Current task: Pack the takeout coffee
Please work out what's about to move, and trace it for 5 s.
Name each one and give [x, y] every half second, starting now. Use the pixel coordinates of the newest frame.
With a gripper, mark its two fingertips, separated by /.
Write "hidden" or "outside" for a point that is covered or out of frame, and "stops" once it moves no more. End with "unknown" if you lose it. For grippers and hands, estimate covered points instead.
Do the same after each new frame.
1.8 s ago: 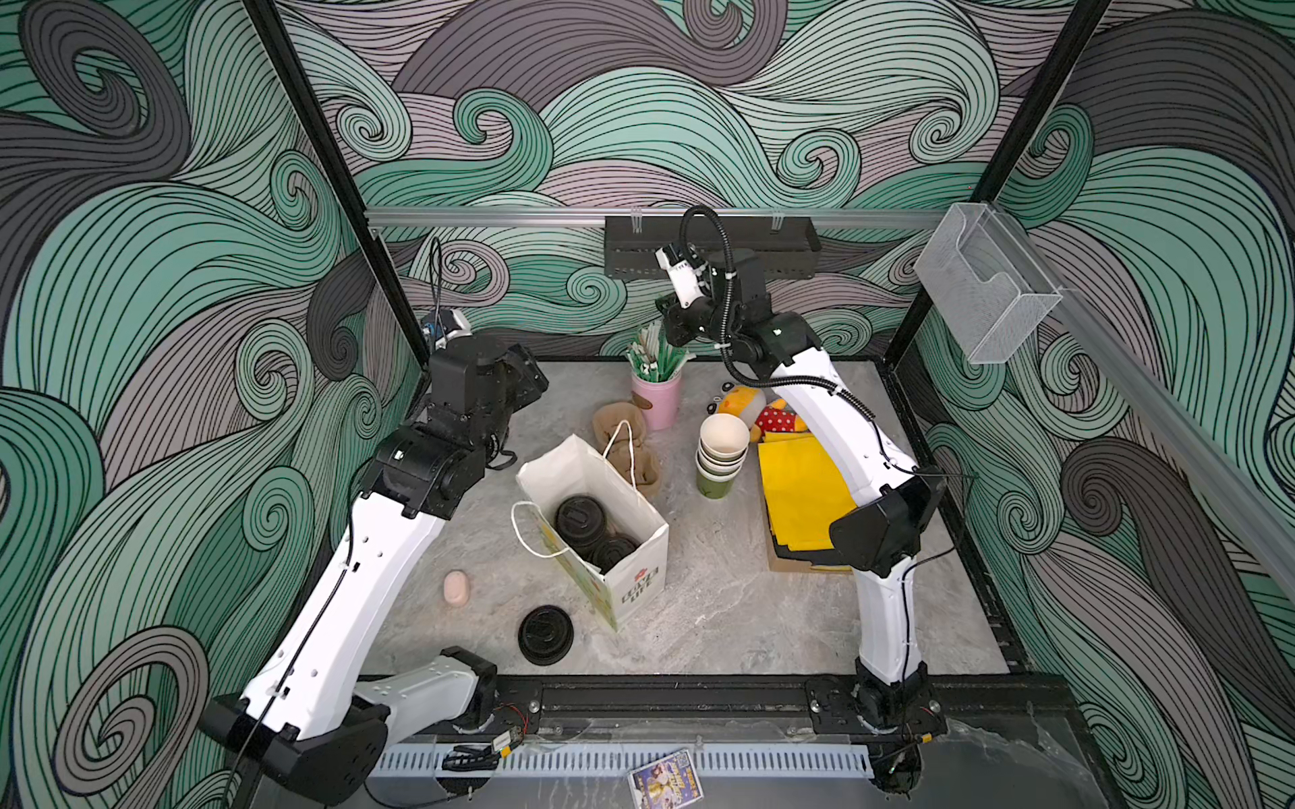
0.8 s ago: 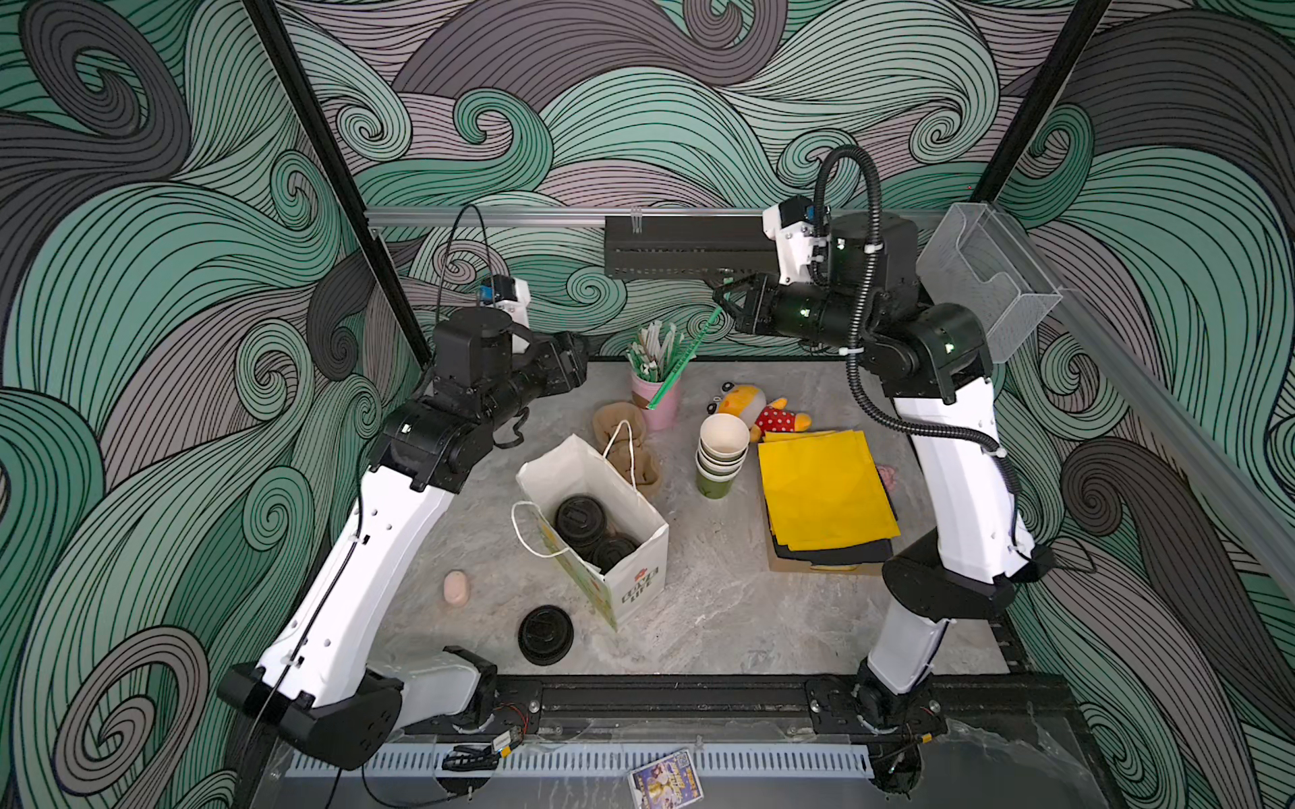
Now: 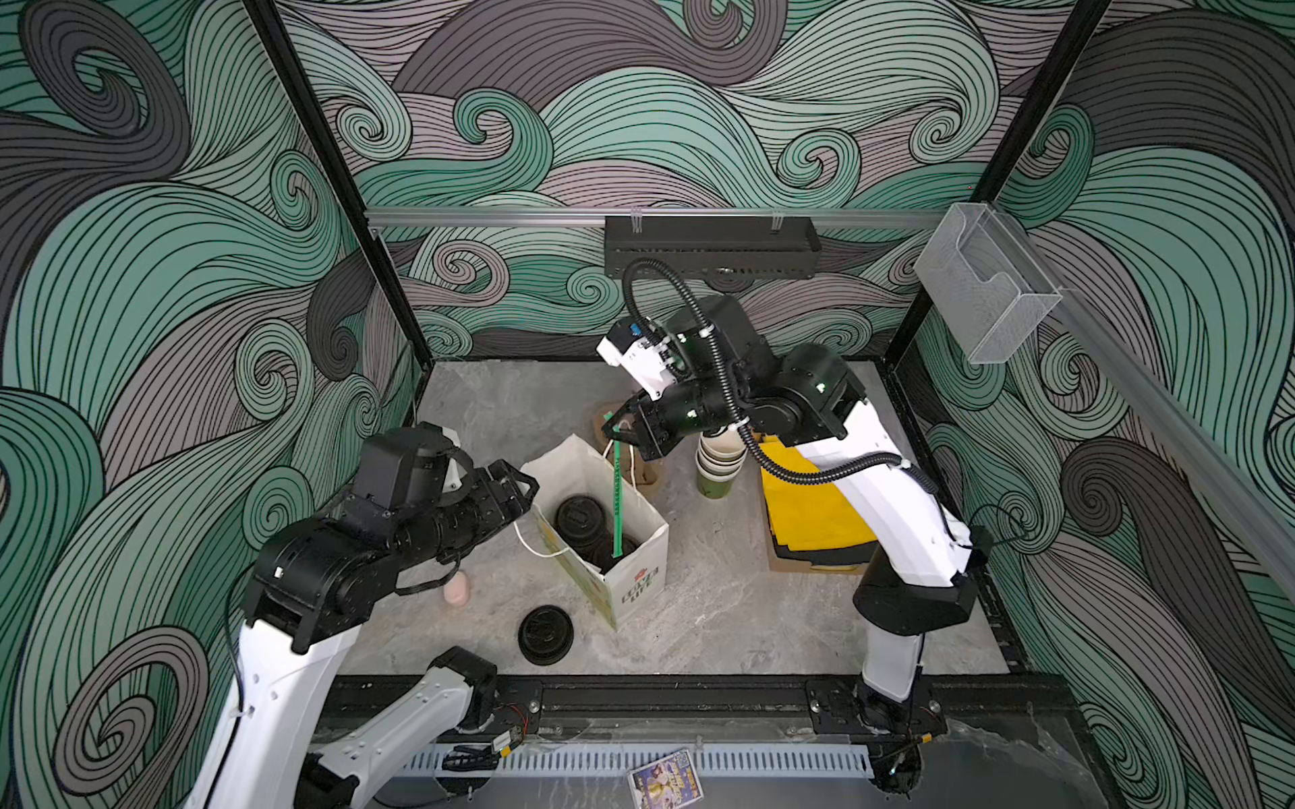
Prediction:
green wrapped straw: [617, 496] [589, 538] [567, 548] hidden hidden hidden hidden hidden hidden hidden hidden
robot's left gripper: [498, 507]/[535, 479] [524, 517]/[535, 509] [531, 519]/[531, 519] [497, 512]/[530, 490] [467, 478]/[502, 452] [482, 447]/[515, 422] stops
robot's right gripper: [605, 432]/[605, 432] [564, 503]/[565, 502] [550, 514]/[565, 501] [617, 400]/[636, 391] [661, 365]/[677, 364] [671, 350]/[687, 353] [668, 349]/[681, 352] [667, 355]/[676, 358] [669, 358]/[670, 358] [677, 345]/[677, 345] [695, 327]/[696, 327]

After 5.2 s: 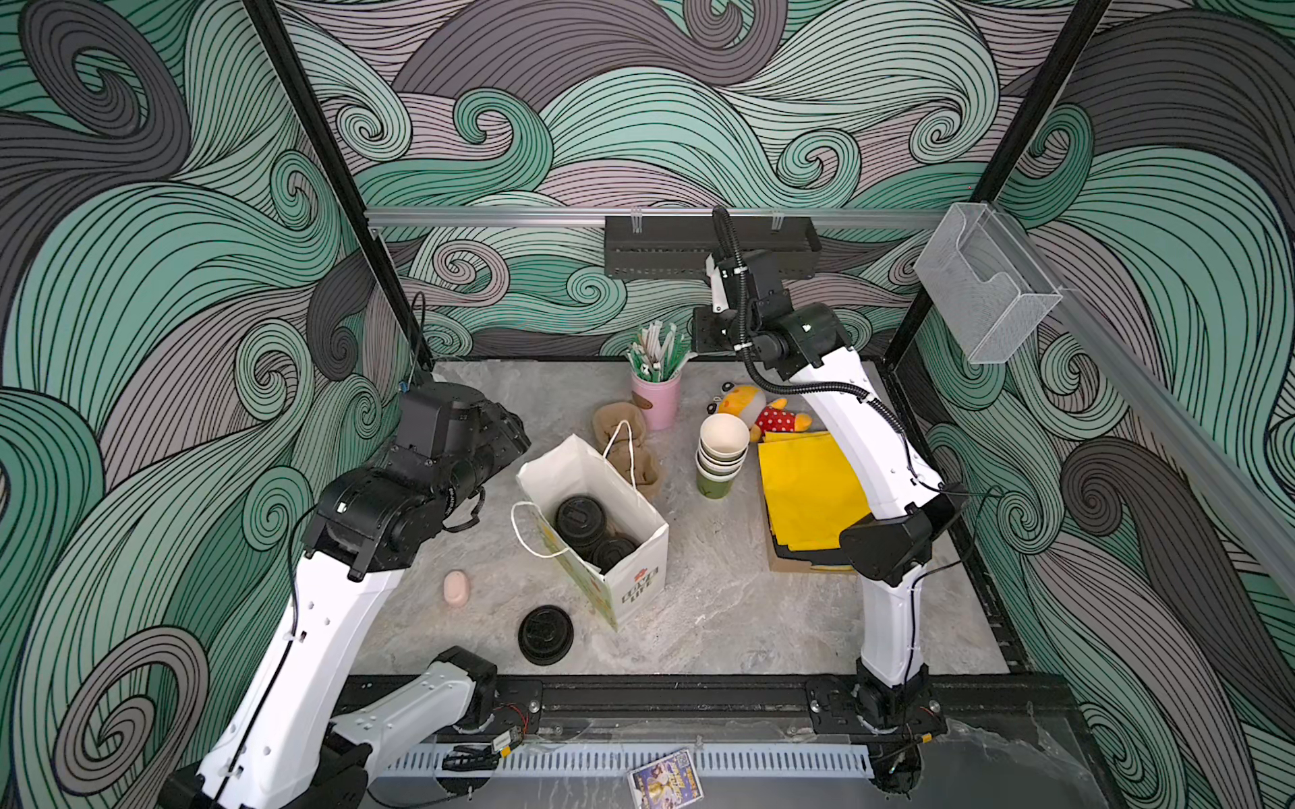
green wrapped straw: [676, 364] [673, 374] [656, 424] [624, 508] [602, 543] [563, 535] [550, 527] stops
robot's left gripper: [482, 442]/[514, 417] [466, 487]/[505, 458] [481, 537]/[508, 514] [482, 534]/[509, 509] [497, 531]/[519, 513] [508, 523]/[515, 518] [513, 519]/[514, 518] [504, 516]/[514, 508] [473, 473]/[502, 457] [572, 368]/[604, 363] [639, 354]/[670, 354]
robot's right gripper: [700, 324]/[701, 324] [722, 326]/[723, 325] [680, 396]/[681, 395] [638, 476]/[639, 475] [599, 521]/[600, 520] [563, 523]/[574, 511] [540, 490]/[562, 471] [737, 432]/[761, 424] [794, 483]/[815, 489] [834, 471]/[858, 481] [841, 453]/[868, 459]

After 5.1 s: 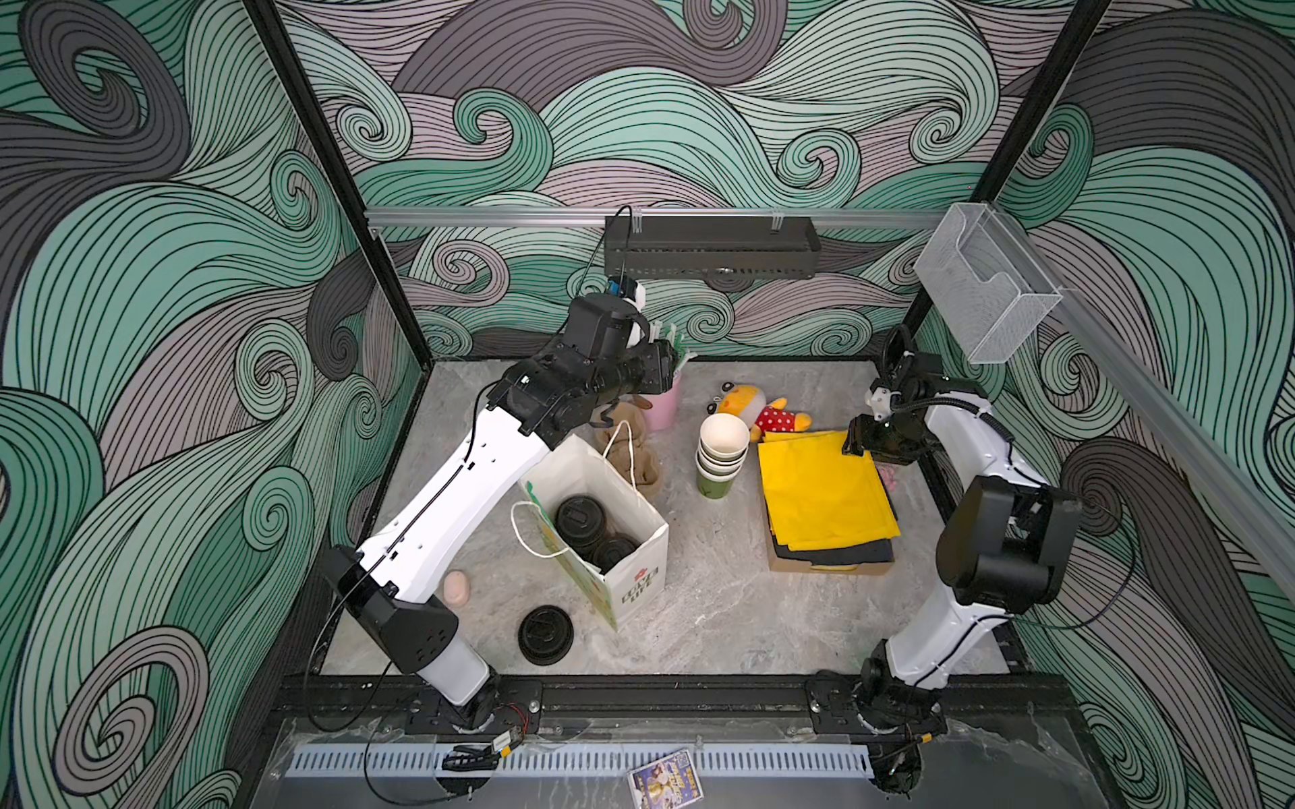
robot's left gripper: [640, 352]/[672, 352] [643, 339]/[675, 338] [645, 340]/[676, 340] [643, 340]/[674, 338] [641, 334]/[675, 338] [723, 378]/[754, 399] [715, 398]/[747, 415] [682, 397]/[717, 409] [666, 394]/[702, 402] [660, 391]/[697, 399] [656, 387]/[693, 395]
robot's right gripper: [843, 451]/[871, 457] [837, 447]/[863, 451] [831, 452]/[851, 457] [839, 458]/[842, 459] [858, 436]/[859, 436] [871, 446]/[872, 447] [848, 456]/[868, 464] [794, 467]/[827, 470] [755, 454]/[783, 458] [763, 456]/[783, 457] [778, 460]/[782, 460]

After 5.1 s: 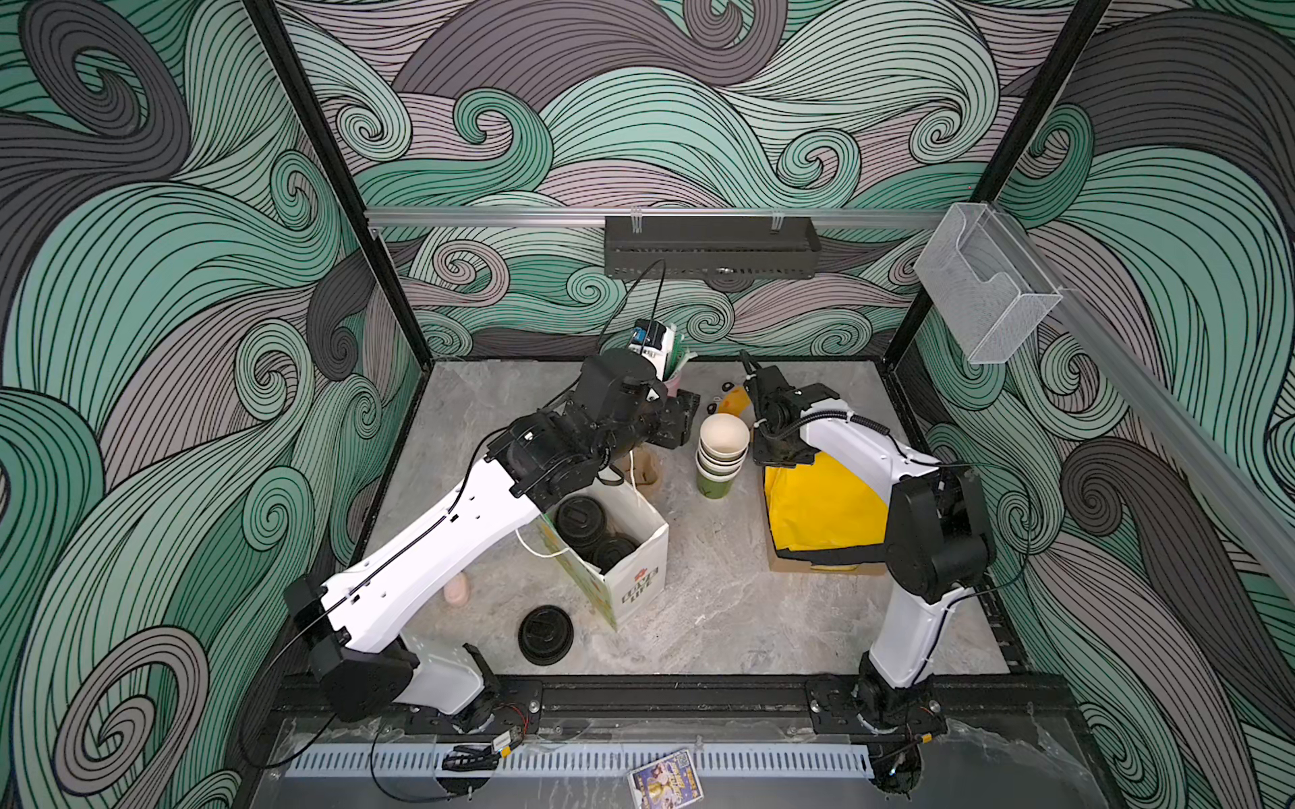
yellow napkin: [830, 491] [836, 493] [844, 481] [890, 459] [895, 454] [845, 440] [794, 426] [793, 480] [775, 471] [779, 464] [690, 439]
robot's left gripper: [655, 385]/[691, 393] [687, 380]/[722, 396] [800, 427]/[836, 462] [838, 440]/[874, 478] [851, 432]/[854, 434] [825, 387]/[825, 387] [793, 382]/[793, 382] [799, 428]/[799, 428] [799, 434]/[799, 434] [739, 383]/[769, 422] [508, 384]/[558, 390]
robot's right gripper: [780, 460]/[781, 460] [819, 445]/[820, 445] [882, 437]/[883, 438] [903, 420]/[904, 420] [911, 413]/[912, 414] [986, 411]/[1041, 418] [832, 437]/[870, 403] [791, 470]/[808, 428] [781, 477]/[788, 453] [787, 467]/[787, 466] [710, 444]/[711, 443]

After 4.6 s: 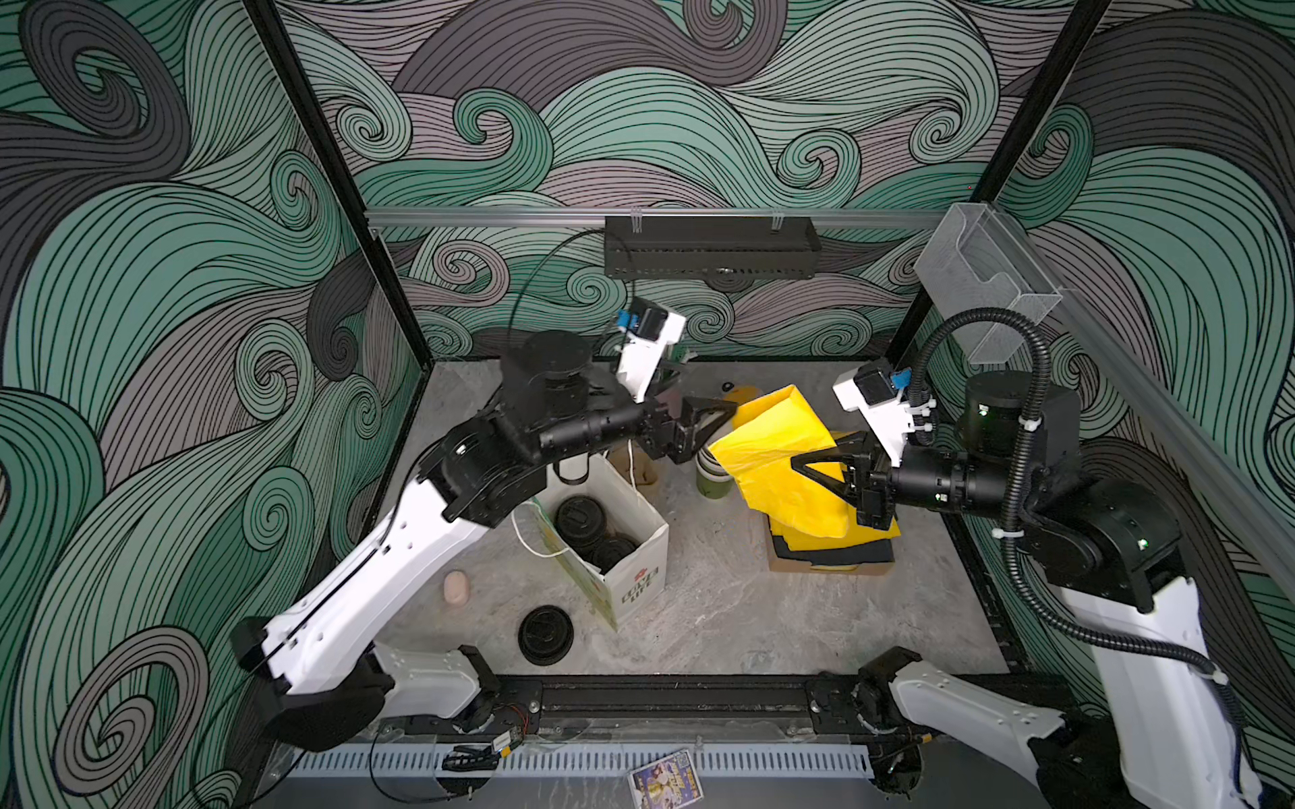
yellow napkin: [781, 463] [668, 433] [624, 467] [594, 497] [583, 516] stops
robot's left gripper: [684, 368]/[727, 403] [482, 404]/[536, 403] [484, 504]/[532, 488] [501, 513]/[520, 505] [524, 514]/[531, 513] [525, 518]/[525, 518] [523, 518]/[523, 518] [516, 516]/[530, 512] [451, 463]/[485, 454] [573, 384]/[608, 382] [588, 363]/[624, 360]
robot's right gripper: [789, 461]/[790, 460] [679, 446]/[680, 445] [610, 470]/[611, 469] [604, 508]/[605, 507] [591, 523]/[592, 522] [574, 516]/[575, 516] [582, 551]/[587, 548] [569, 518]/[596, 503] [746, 454]/[773, 449] [782, 470]/[806, 473] [767, 459]/[785, 458]

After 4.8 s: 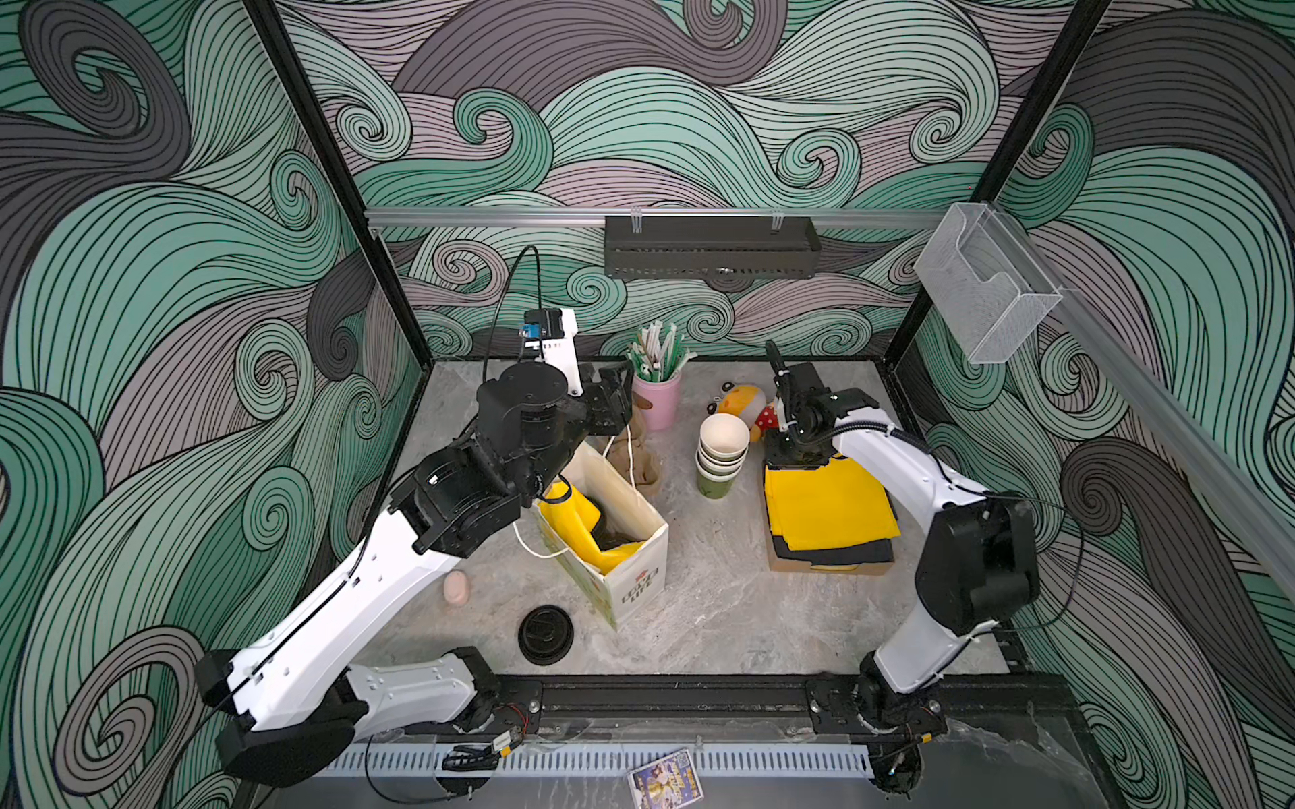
robot's left gripper: [588, 366]/[623, 363] [585, 359]/[620, 355] [577, 360]/[613, 355] [571, 363]/[607, 357] [623, 370]/[657, 372] [624, 369]/[657, 371] [620, 368]/[654, 370] stops
robot's right gripper: [768, 461]/[788, 461] [768, 452]/[784, 451] [774, 452]/[776, 452] [783, 450]/[784, 450] [782, 448]/[783, 448] [771, 455]/[790, 458] [756, 493]/[777, 493] [751, 500]/[775, 498] [762, 497]/[786, 495] [768, 491]/[787, 489] [775, 486]/[787, 485]

